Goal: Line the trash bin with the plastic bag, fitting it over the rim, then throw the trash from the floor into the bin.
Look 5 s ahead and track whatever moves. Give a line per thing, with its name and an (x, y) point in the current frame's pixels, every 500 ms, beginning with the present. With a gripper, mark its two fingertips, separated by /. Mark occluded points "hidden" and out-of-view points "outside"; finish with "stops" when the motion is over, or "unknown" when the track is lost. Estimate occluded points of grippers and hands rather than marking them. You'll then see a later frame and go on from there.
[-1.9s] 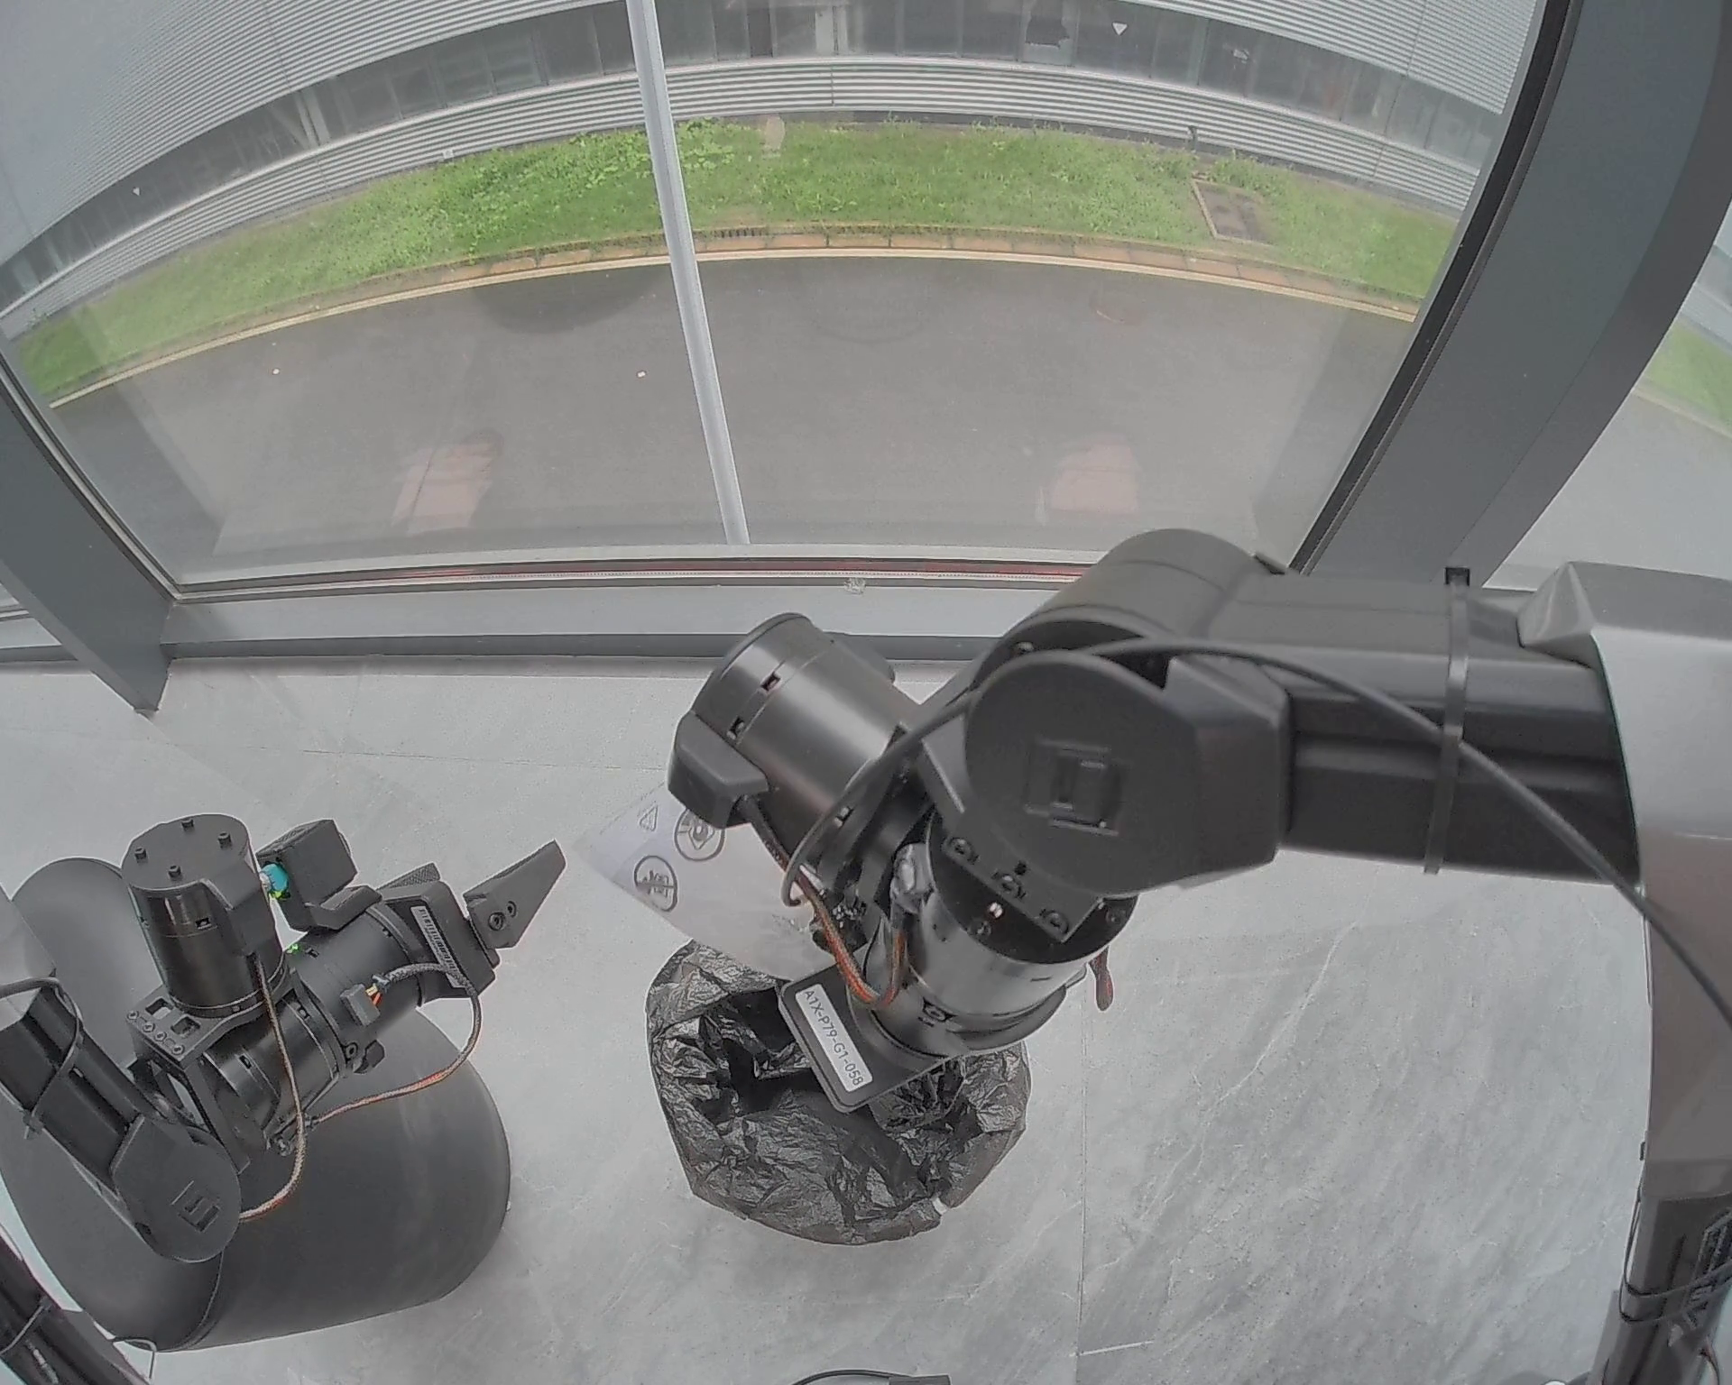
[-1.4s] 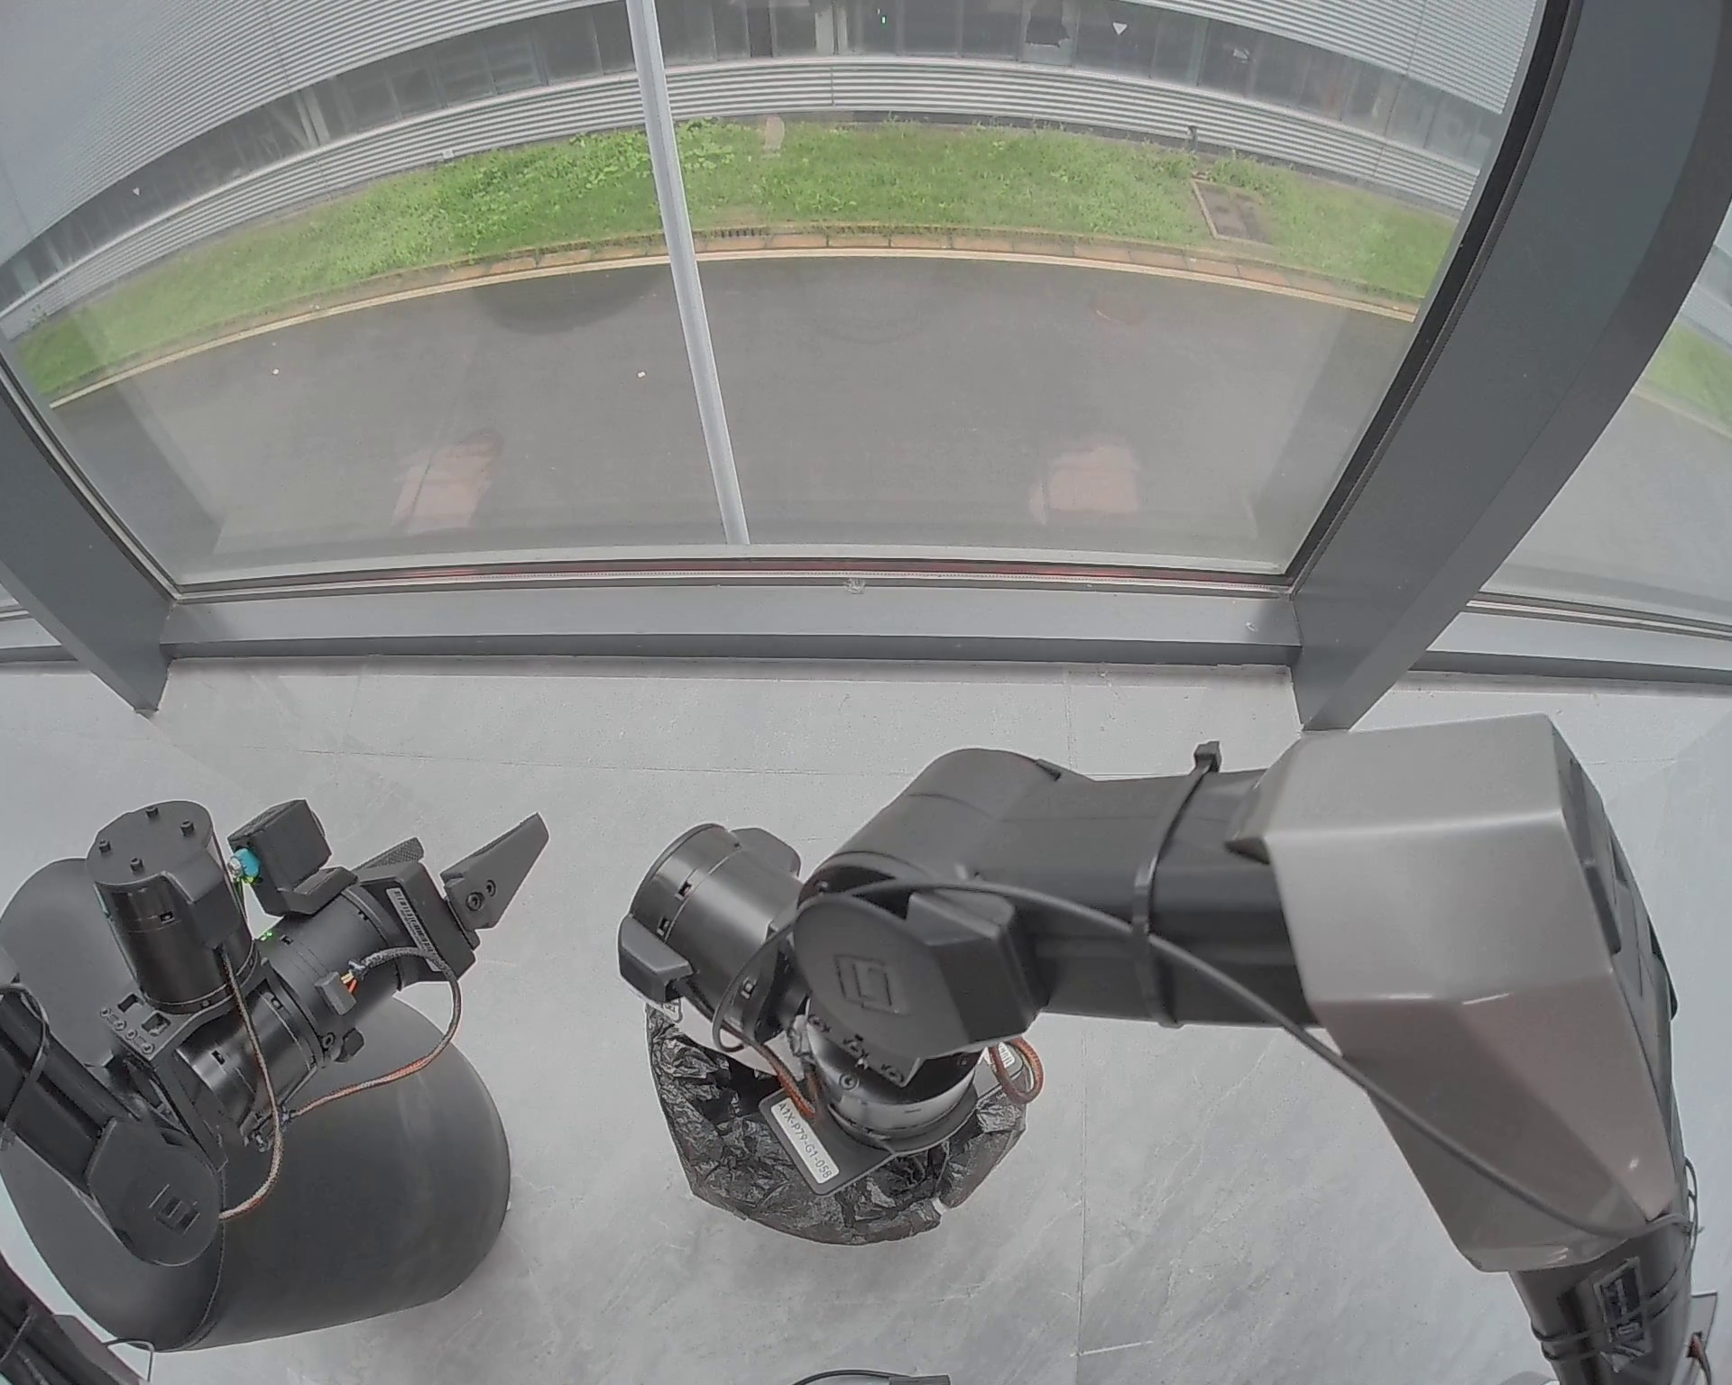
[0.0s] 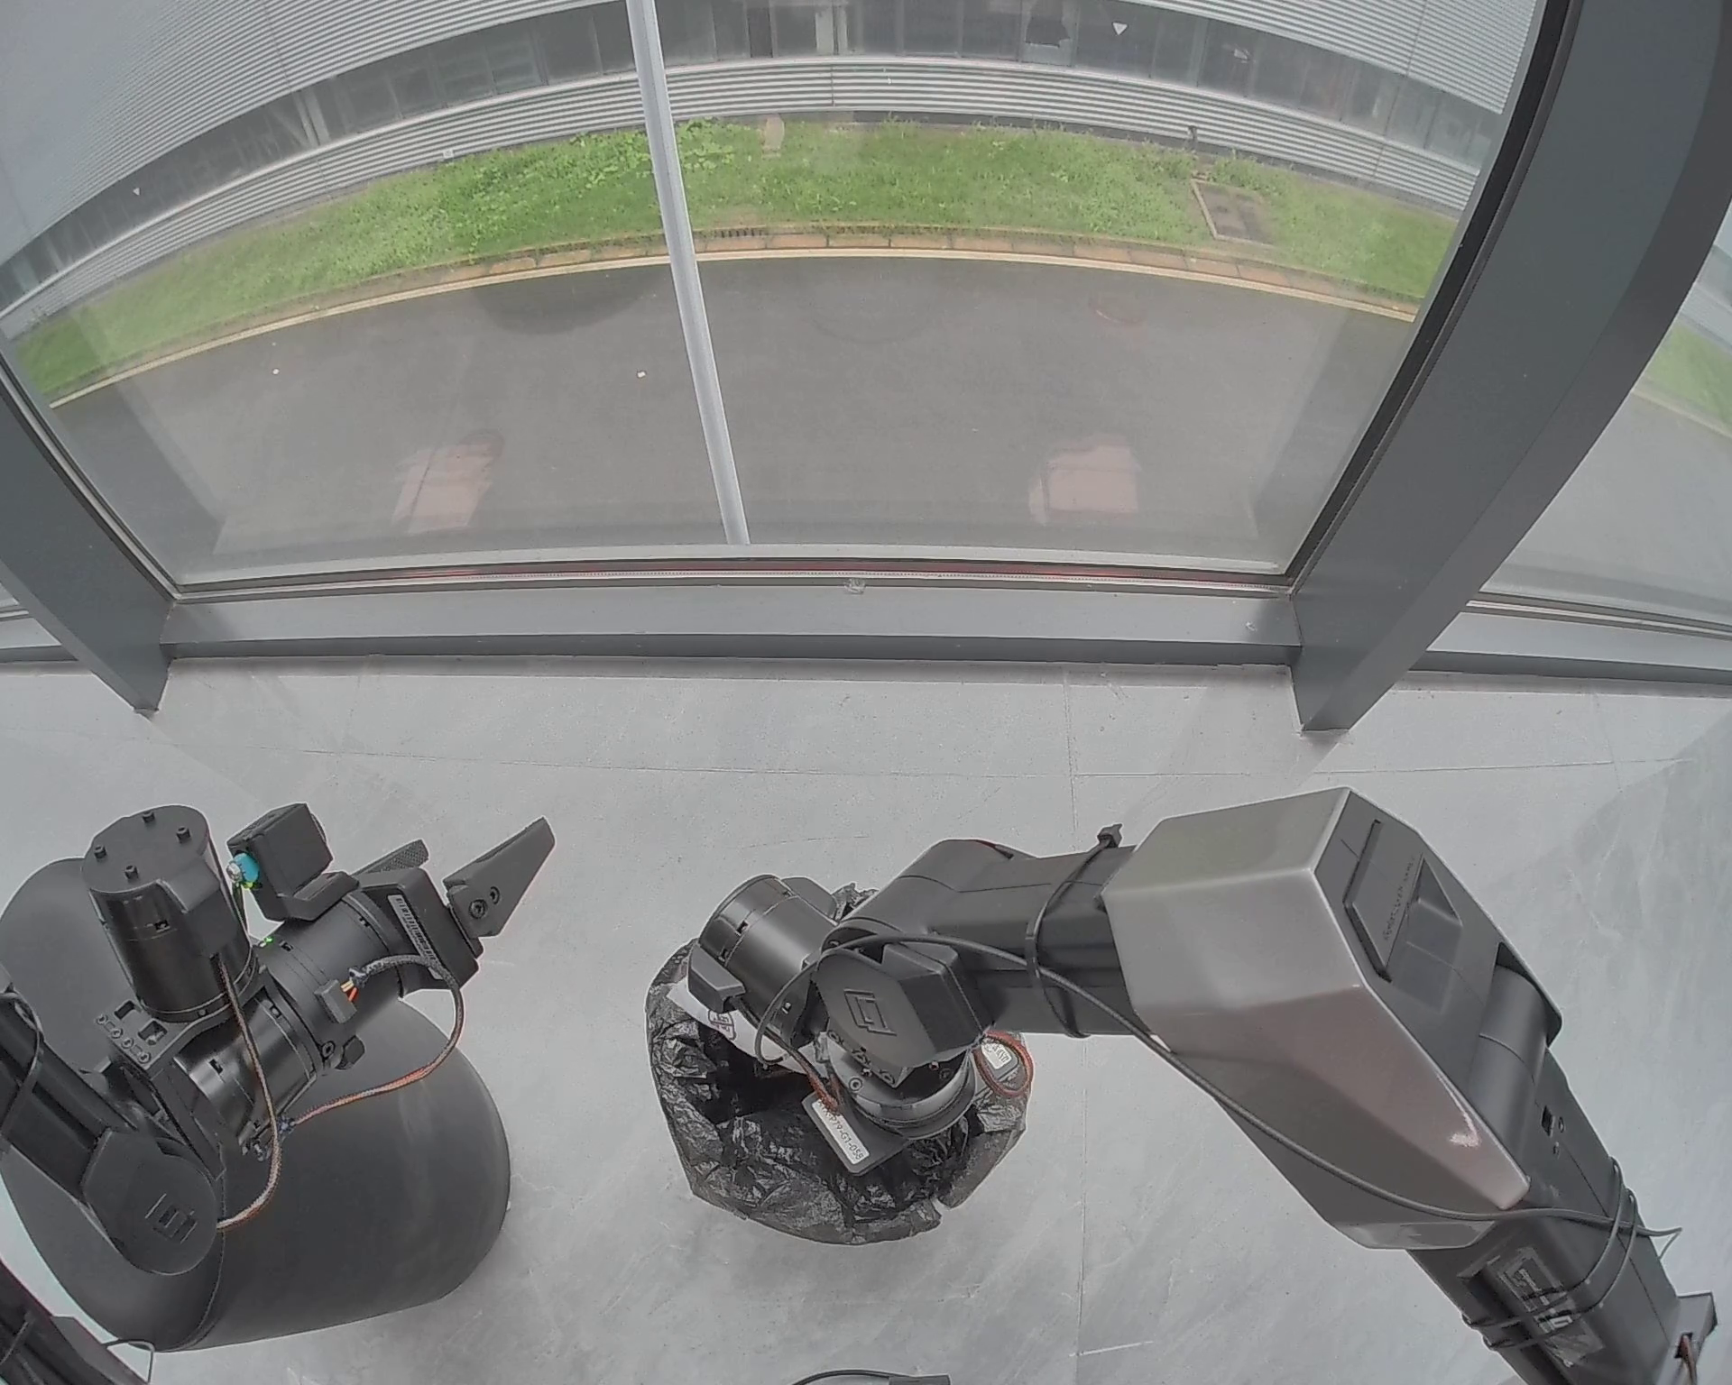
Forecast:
robot's left gripper: (432, 856)/(548, 838) (435, 863)/(551, 845) (436, 865)/(553, 847) (436, 865)/(553, 848) (417, 843)/(537, 827) (268, 861)/(398, 861) (79, 1093)/(185, 1118) (18, 1173)/(113, 1179) (66, 1168)/(195, 1229) (54, 1172)/(174, 1218) (56, 1173)/(174, 1218)
robot's right gripper: (915, 1106)/(923, 1101) (916, 1109)/(924, 1104) (862, 1142)/(978, 1065) (843, 1147)/(964, 1062) (827, 1137)/(946, 1040) (817, 1116)/(938, 1012) (795, 1108)/(921, 1000) (779, 1114)/(906, 1004) (755, 1104)/(876, 995) (761, 1119)/(875, 1012) (779, 1113)/(891, 1010)

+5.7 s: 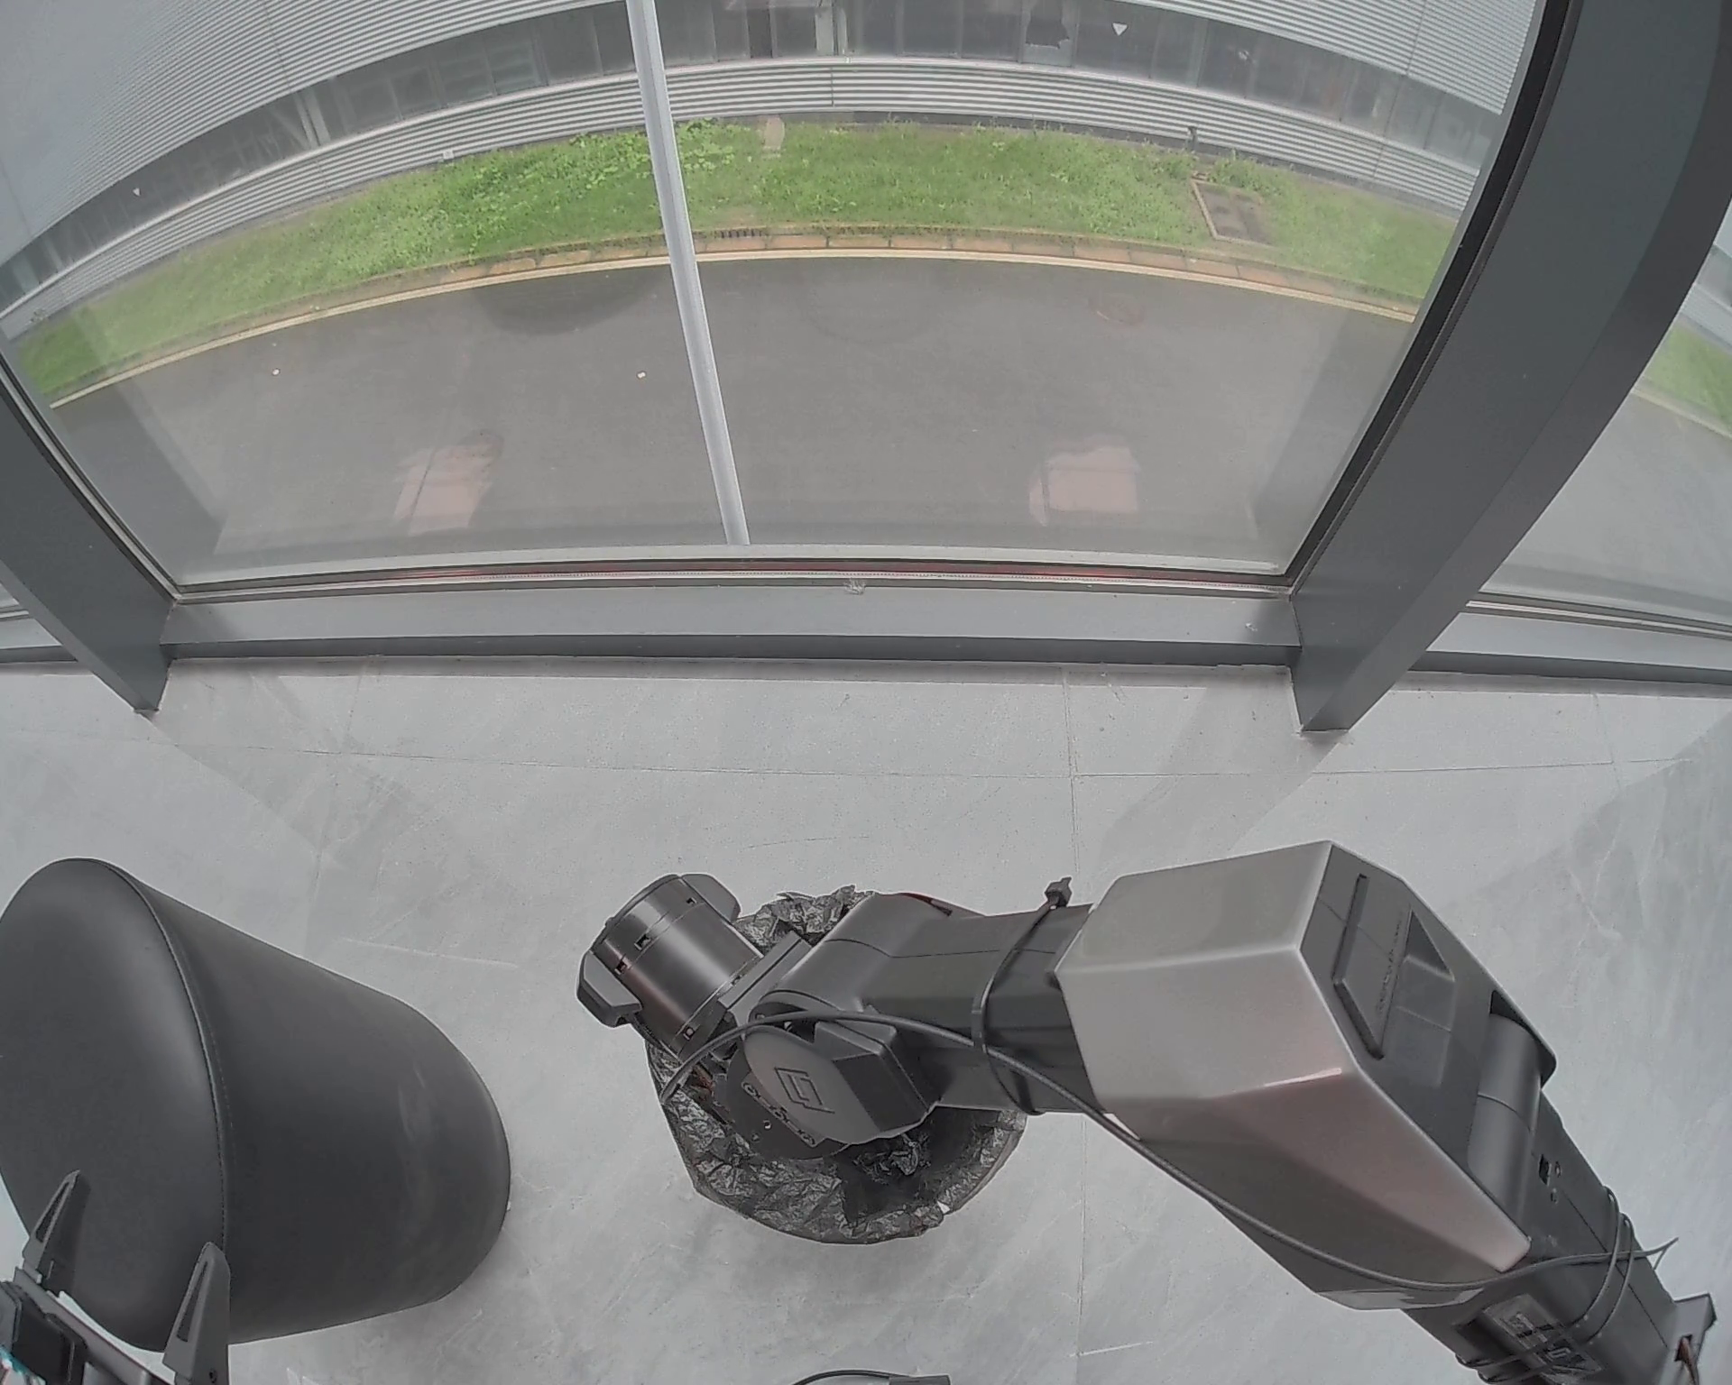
robot's right gripper: (816, 1051)/(820, 1047) (769, 1038)/(773, 1034) (820, 1039)/(824, 1035) (817, 1045)/(821, 1041) (825, 1065)/(829, 1061) (838, 1078)/(842, 1075) (855, 1085)/(858, 1082) (856, 1086)/(860, 1082) (819, 1011)/(823, 1007) (818, 912)/(822, 907) (921, 756)/(927, 750)

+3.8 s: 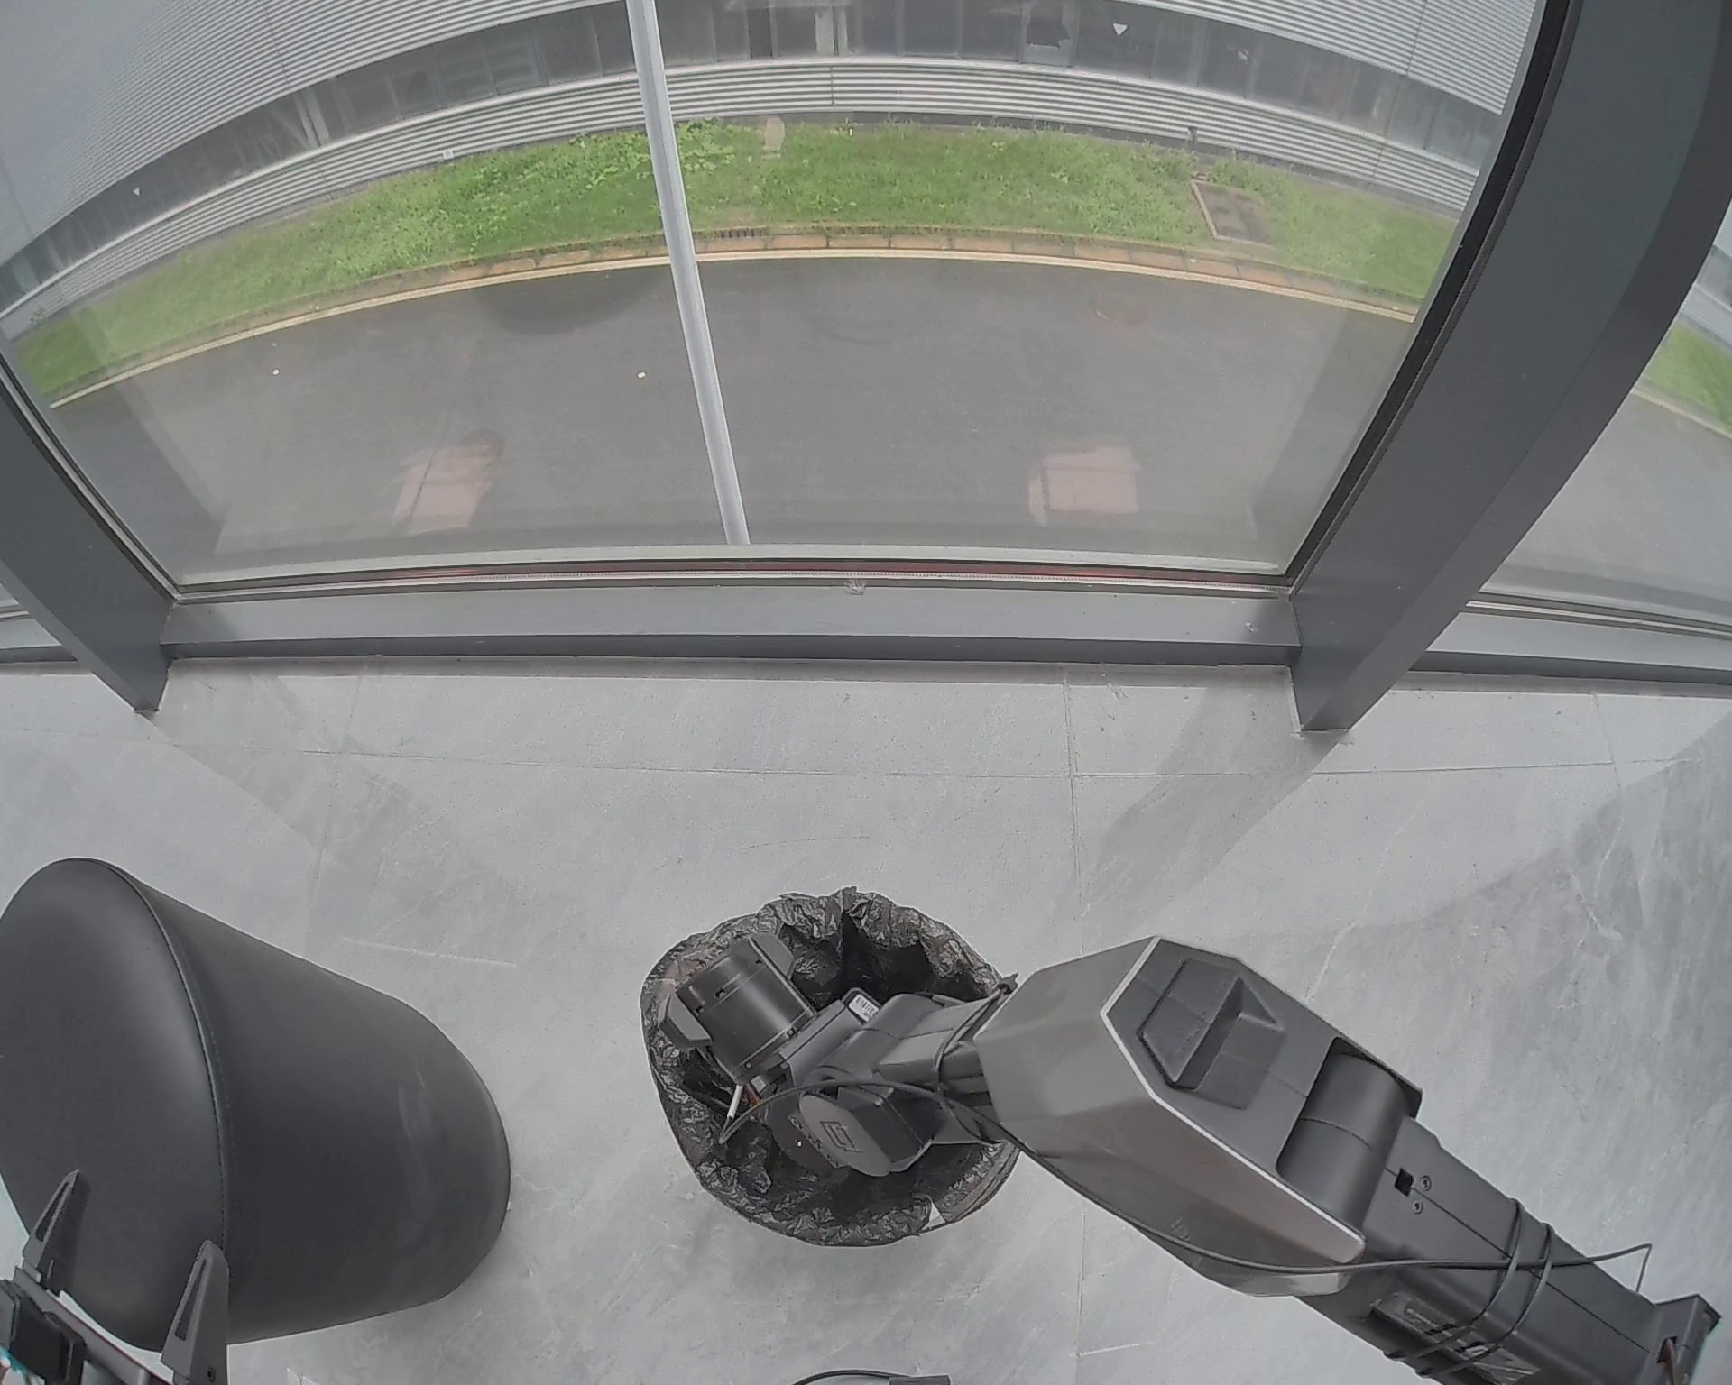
robot's right gripper: (833, 1051)/(837, 1047) (808, 947)/(812, 942) (865, 828)/(870, 822) (1076, 612)/(1082, 605) (1576, 582)/(1579, 574) outside outside outside outside outside outside

